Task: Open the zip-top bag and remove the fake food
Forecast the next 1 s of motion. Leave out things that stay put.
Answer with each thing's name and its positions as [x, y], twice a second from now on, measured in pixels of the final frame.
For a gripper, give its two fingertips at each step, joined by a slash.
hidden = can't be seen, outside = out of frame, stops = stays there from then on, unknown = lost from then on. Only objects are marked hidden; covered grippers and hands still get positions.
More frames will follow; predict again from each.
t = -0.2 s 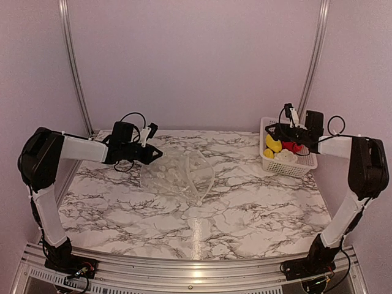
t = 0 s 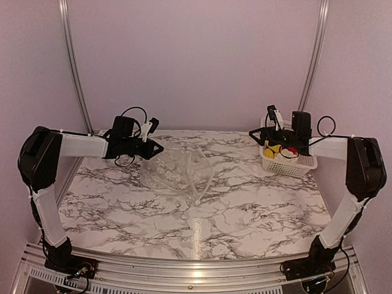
robot's left gripper: [162, 149]/[162, 150] [155, 146]/[167, 150] [130, 131]/[149, 131]
robot's right gripper: [250, 133]/[262, 131] [230, 142]/[240, 137] [221, 144]/[231, 136]

